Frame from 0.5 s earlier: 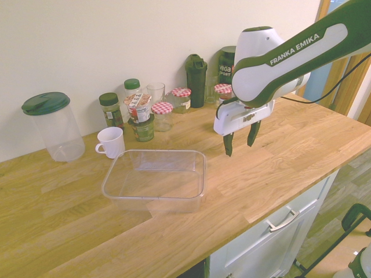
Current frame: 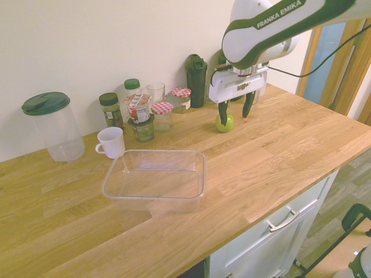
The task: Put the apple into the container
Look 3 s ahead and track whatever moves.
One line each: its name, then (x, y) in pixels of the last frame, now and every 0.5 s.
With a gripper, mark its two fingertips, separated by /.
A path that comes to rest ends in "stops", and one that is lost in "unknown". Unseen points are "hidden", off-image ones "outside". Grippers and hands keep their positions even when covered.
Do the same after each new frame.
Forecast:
green apple: (224, 123) (224, 123) (224, 123) (223, 120) (210, 131) (192, 149) (173, 167)
robot gripper: (224, 125)/(245, 117) (220, 126)/(239, 118) (216, 127)/(233, 119) (215, 126)/(231, 118) (203, 138)/(218, 128) (184, 157)/(200, 144) (165, 177)/(182, 161)

